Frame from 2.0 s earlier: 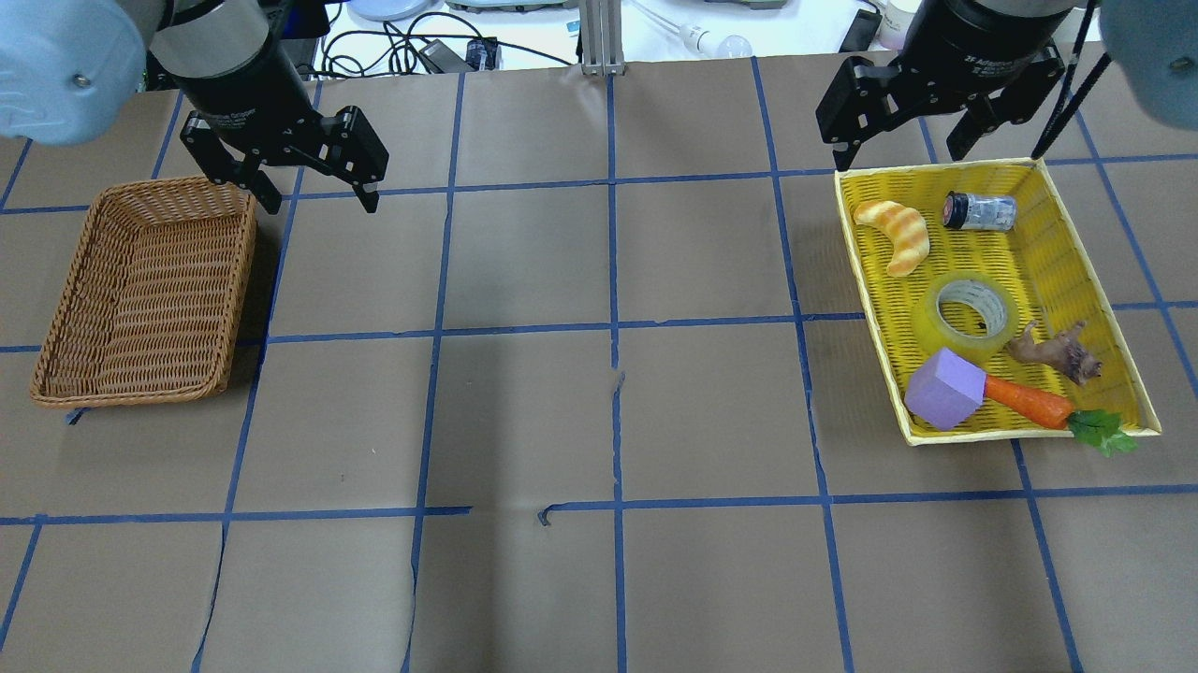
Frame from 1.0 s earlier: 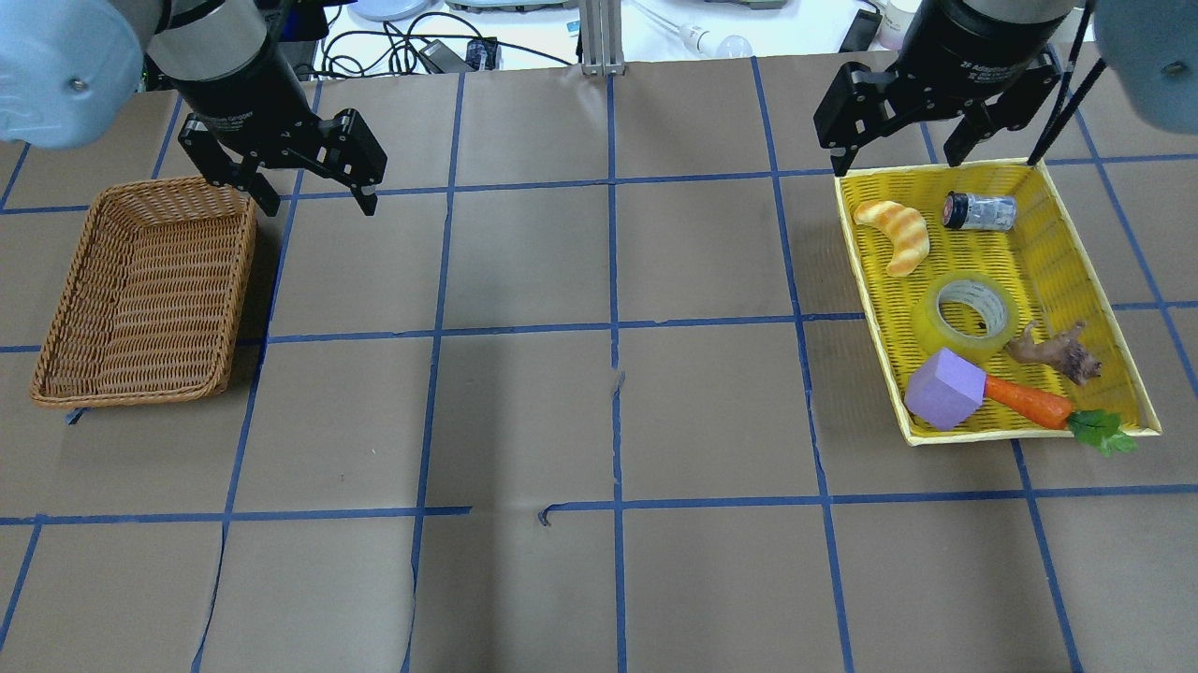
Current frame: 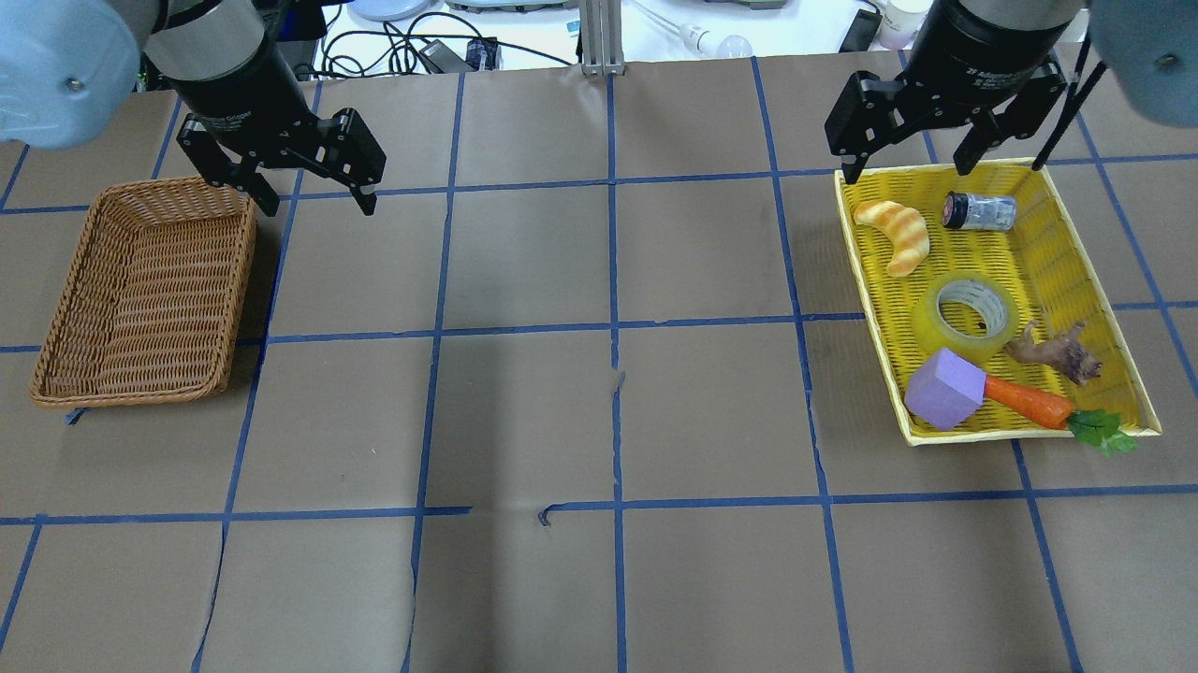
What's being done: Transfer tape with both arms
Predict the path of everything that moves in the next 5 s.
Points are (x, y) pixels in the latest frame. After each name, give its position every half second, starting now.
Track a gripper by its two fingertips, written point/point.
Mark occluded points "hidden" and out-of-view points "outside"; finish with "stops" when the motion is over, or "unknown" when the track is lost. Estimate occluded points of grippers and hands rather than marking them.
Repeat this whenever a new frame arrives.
yellow tape roll: (968, 314) (968, 314) (968, 314) (968, 314) (968, 314) (968, 314) (969, 317) (977, 310) (966, 264) (855, 216) (706, 253)
robot's right gripper: (850, 176)/(953, 169) (863, 174)/(966, 165) (895, 149)/(993, 139) (965, 151)/(1056, 140) (987, 205)/(1065, 194) (978, 276)/(1043, 264) (981, 317)/(1021, 310) (1002, 315)/(1018, 312) (1017, 242)/(1034, 238) (870, 205)/(886, 202) (704, 254)/(720, 252)

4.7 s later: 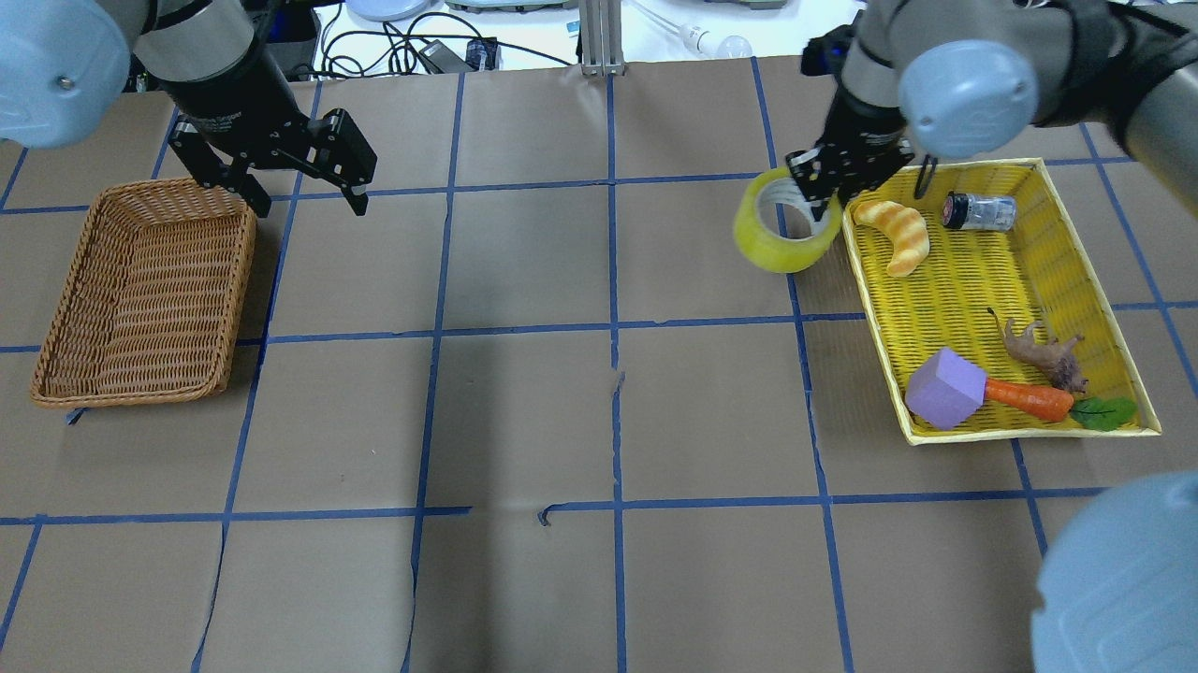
yellow tape roll: (786, 221) (645, 278) (621, 295) (617, 305) (616, 307) (616, 307) (616, 307) (616, 307) (616, 307) (616, 307) (614, 295)
robot's left gripper: (270, 210)/(359, 207) (270, 211)/(359, 207) (267, 211)/(356, 207) (269, 210)/(357, 208) (307, 213)/(394, 208) (418, 238)/(499, 228) (507, 273)/(579, 262) (548, 281)/(614, 269) (553, 297)/(616, 287) (557, 303)/(606, 296) (572, 298)/(587, 296)
robot's right gripper: (789, 222)/(805, 220) (664, 276)/(679, 275) (641, 297)/(656, 296) (626, 269)/(676, 266) (668, 207)/(752, 201) (797, 198)/(902, 188) (836, 177)/(946, 167) (832, 158)/(943, 153) stops

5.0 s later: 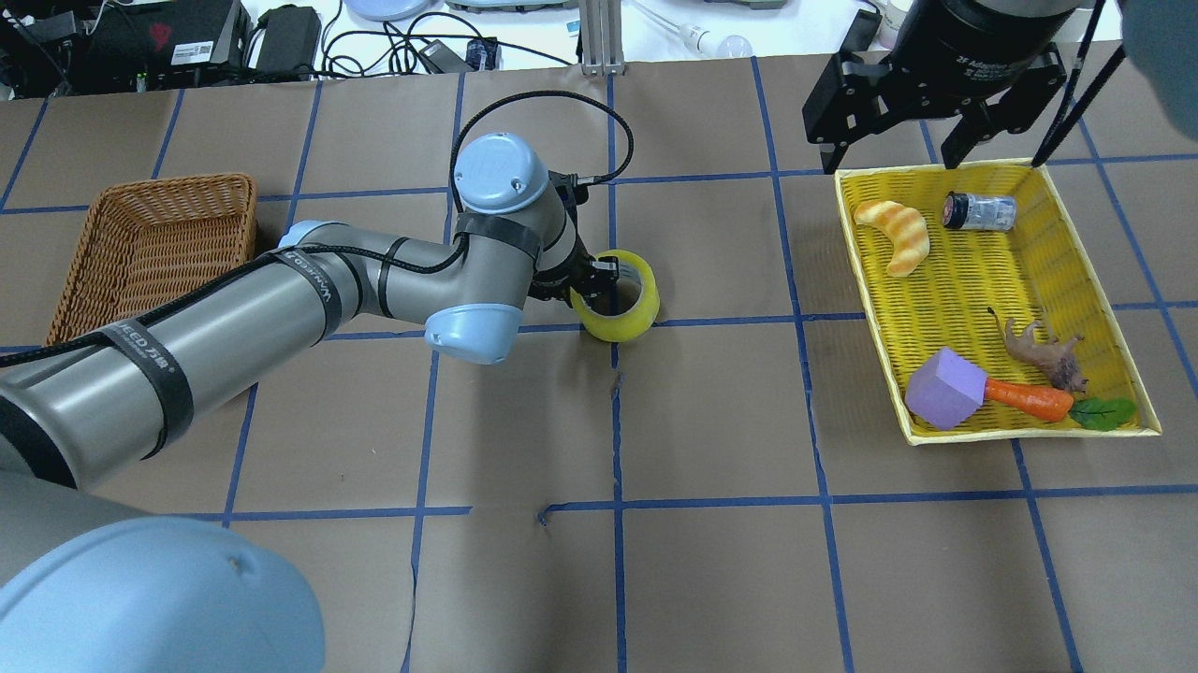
yellow tape roll: (614, 295) (522, 263) (395, 273) (262, 291) (129, 308) (136, 313) (142, 317) stops
robot's left gripper: (572, 298)/(587, 296) (481, 263)/(496, 262) (328, 245)/(343, 245) (153, 268)/(168, 271) (91, 300)/(105, 303) (93, 301)/(120, 303) (103, 251)/(172, 253) (204, 227)/(278, 225) (260, 219)/(345, 212) (290, 215)/(380, 211) (299, 211)/(390, 209)

